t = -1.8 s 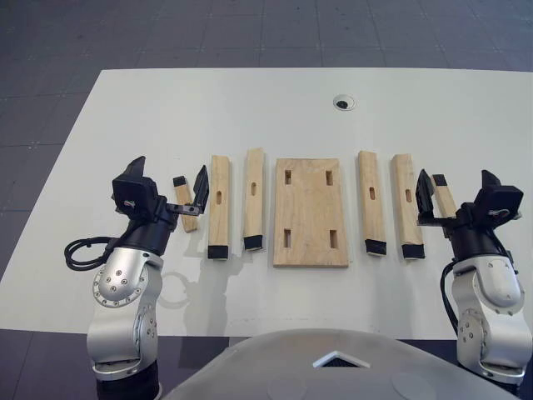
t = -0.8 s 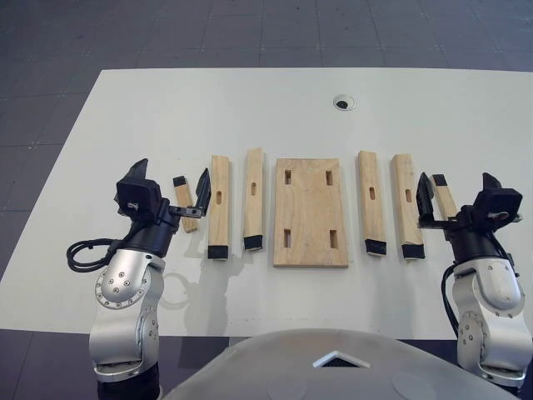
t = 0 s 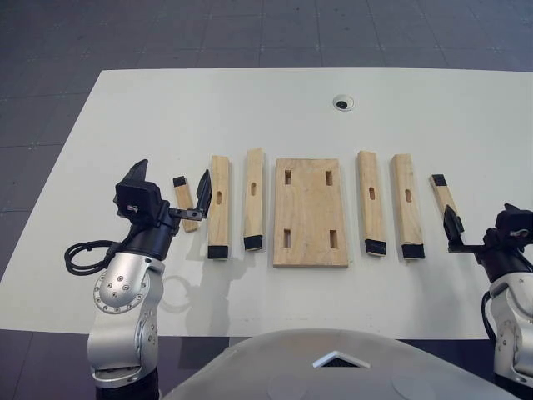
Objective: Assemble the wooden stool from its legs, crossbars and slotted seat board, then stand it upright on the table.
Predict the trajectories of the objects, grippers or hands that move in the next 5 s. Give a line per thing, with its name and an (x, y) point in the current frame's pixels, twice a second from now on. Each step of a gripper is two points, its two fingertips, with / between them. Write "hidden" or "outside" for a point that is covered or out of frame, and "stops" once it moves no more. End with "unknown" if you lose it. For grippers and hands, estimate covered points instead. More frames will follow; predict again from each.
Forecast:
wooden crossbar with two black ends: (446, 204) (446, 204) (446, 204) (442, 204) (444, 203) (377, 179) (314, 175) (290, 189) (290, 187) (290, 185) (277, 182)
left gripper: (147, 159)/(207, 169) (142, 157)/(205, 168) (142, 157)/(206, 168) (141, 157)/(205, 168) (148, 159)/(209, 168) (212, 166)/(250, 173) (269, 172)/(291, 174) (289, 173)/(308, 168) (282, 167)/(299, 161) (284, 176)/(300, 172) (273, 173)/(288, 169)
right gripper: (447, 205)/(505, 203) (438, 217)/(490, 213) (427, 213)/(473, 208) (428, 211)/(457, 208) (437, 211)/(457, 209) (376, 196)/(394, 188) (316, 197)/(332, 183) (296, 209)/(310, 194) (296, 207)/(311, 192) (295, 206)/(310, 191) (289, 216)/(312, 190)

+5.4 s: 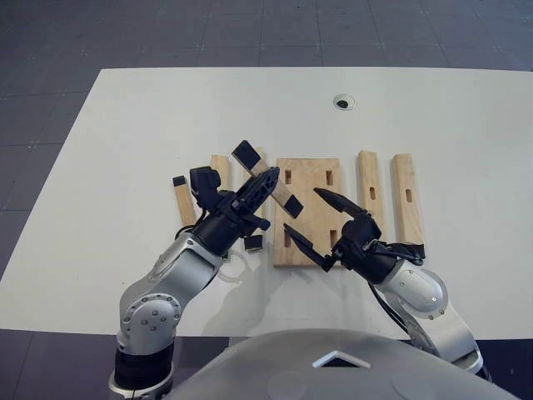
wooden crossbar with two black ends: (267, 179) (211, 168) (202, 168) (203, 171) (206, 176) (207, 179) (209, 181) (212, 186) (211, 188) (210, 190) (209, 192)
slotted wooden leg with black tip: (219, 207) (219, 207) (219, 207) (219, 207) (217, 210) (216, 212) (217, 213) (219, 218) stops
left gripper: (265, 171)/(278, 168) (209, 161)/(222, 160) (198, 160)/(208, 159) (199, 163)/(209, 162) (202, 170)/(212, 169) (203, 173)/(212, 173) (204, 175)/(213, 174) (207, 179)/(217, 178) (207, 181)/(219, 180) (206, 182)/(221, 182) (205, 183)/(222, 184)
right gripper: (284, 223)/(314, 189) (311, 204)/(360, 169) (405, 161)/(469, 152) (404, 162)/(467, 155) (407, 161)/(470, 155) (410, 159)/(476, 153) stops

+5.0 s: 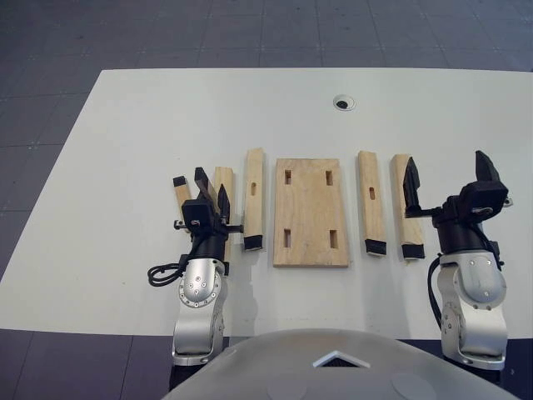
wooden crossbar with two black ends: (209, 192) (207, 192) (207, 192) (208, 193) (210, 194) (211, 195) (213, 196) (214, 197) (211, 196) (206, 194) (199, 153)
slotted wooden leg with black tip: (222, 222) (222, 222) (222, 222) (222, 222) (222, 222) (222, 222) (222, 222) (222, 222) (219, 221) (217, 218) (235, 171)
left gripper: (205, 183)/(222, 184) (177, 173)/(216, 171) (153, 120)/(209, 118) (154, 106)/(210, 104) (160, 105)/(214, 101) (166, 104)/(218, 99) (179, 167)/(227, 165) (191, 234)/(235, 236) (197, 243)/(231, 244) (204, 238)/(226, 239) (215, 206)/(239, 208)
right gripper: (411, 157)/(477, 151) (409, 157)/(475, 152) (408, 157)/(474, 152) (407, 157)/(472, 152) (405, 158)/(470, 152) (403, 158)/(468, 152) (402, 159)/(466, 153) (401, 160)/(466, 152) (401, 160)/(466, 151) (401, 158)/(467, 149) (392, 169)/(434, 145)

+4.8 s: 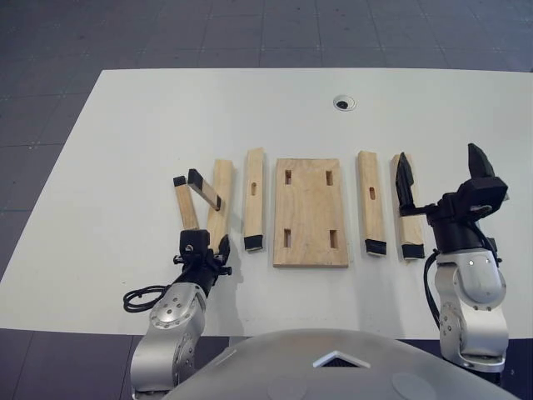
wooden crossbar with two black ends: (205, 189) (190, 98) (240, 127) (260, 140) (265, 143) (271, 146) (280, 146) (306, 135) (351, 107) (372, 52) (371, 52)
slotted wooden leg with black tip: (219, 213) (260, 108) (341, 132) (375, 142) (380, 143) (384, 143) (392, 143) (413, 136) (433, 114) (439, 72) (438, 72)
left gripper: (204, 233)/(227, 234) (232, 164)/(257, 169) (277, 194)/(296, 217) (297, 208)/(313, 238) (299, 209)/(318, 239) (302, 210)/(324, 240) (303, 208)/(325, 240) (291, 189)/(310, 242) (269, 171)/(295, 217) (307, 202)/(285, 239) (321, 212)/(299, 250)
right gripper: (403, 152)/(470, 143) (376, 194)/(380, 148) (331, 233)/(327, 170) (305, 240)/(303, 175) (303, 228)/(300, 178) (302, 217)/(298, 180) (305, 205)/(300, 180) (324, 193)/(320, 170) (356, 156)/(356, 140) (368, 98)/(373, 92) (366, 97)/(373, 92)

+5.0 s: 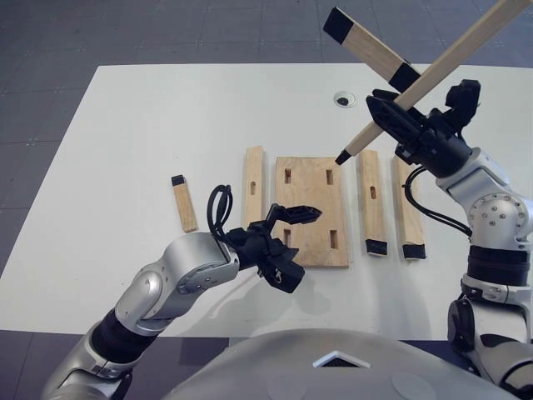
wooden crossbar with two black ends: (371, 52) (370, 55) (370, 54) (372, 52) (372, 53) (370, 55) (357, 71) (345, 95) (332, 110) (317, 134) (303, 153)
slotted wooden leg with black tip: (438, 72) (436, 75) (435, 76) (436, 74) (436, 74) (433, 76) (418, 87) (407, 100) (394, 103) (376, 120) (358, 134)
slotted wooden seat board: (310, 212) (310, 212) (310, 212) (309, 215) (309, 215) (309, 220) (310, 233) (303, 239) stops
left gripper: (321, 212)/(299, 250) (313, 198)/(291, 236) (316, 216)/(291, 249) (317, 223)/(291, 255) (316, 211)/(290, 244) (319, 222)/(292, 253) (323, 242)/(294, 272) (316, 245)/(286, 276) (333, 200)/(312, 246) (268, 175)/(281, 216) (213, 170)/(249, 199)
right gripper: (366, 97)/(373, 92) (365, 101)/(371, 94) (364, 101)/(371, 94) (366, 98)/(373, 93) (366, 99)/(372, 93) (363, 101)/(370, 95) (353, 114)/(361, 106) (346, 134)/(354, 123) (337, 145)/(345, 130) (329, 164)/(336, 147) (320, 179)/(327, 161)

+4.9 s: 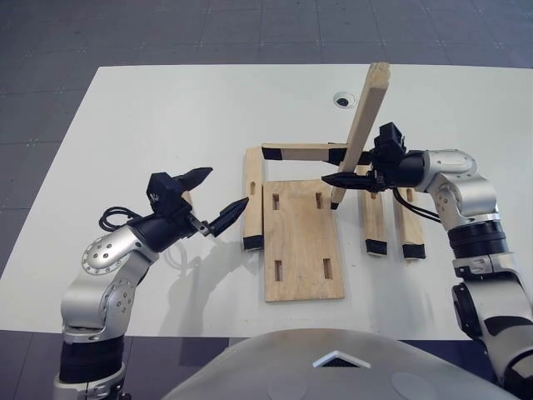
wooden crossbar with two black ends: (305, 152) (295, 157) (286, 161) (283, 157) (281, 152) (281, 153) (300, 176) (315, 184) stops
slotted wooden leg with black tip: (361, 133) (349, 137) (338, 140) (334, 140) (332, 139) (333, 144) (357, 164) (373, 166) stops
slotted wooden leg with black tip: (254, 199) (254, 199) (254, 199) (249, 199) (243, 199) stops
slotted wooden seat board: (301, 240) (301, 240) (301, 240) (294, 235) (284, 230) (277, 231) (297, 252) (317, 261) (323, 261) stops
slotted wooden leg with black tip: (407, 207) (407, 207) (407, 207) (407, 207) (407, 207) (407, 207) (407, 207) (410, 209) (424, 207) stops
left gripper: (212, 169)/(248, 198) (217, 174)/(252, 202) (221, 180)/(255, 206) (223, 182)/(256, 208) (224, 183)/(256, 210) (224, 183)/(257, 211) (224, 184)/(257, 212) (224, 185)/(257, 212) (226, 184)/(259, 210) (228, 189)/(262, 215) (229, 194)/(265, 221)
right gripper: (321, 178)/(328, 161) (313, 181)/(321, 162) (305, 184)/(313, 162) (300, 182)/(308, 161) (296, 178)/(303, 159) (295, 182)/(301, 163) (314, 203)/(323, 182) (328, 234)/(327, 201) (349, 242)/(348, 198) (379, 233)/(398, 196) (405, 224)/(443, 197)

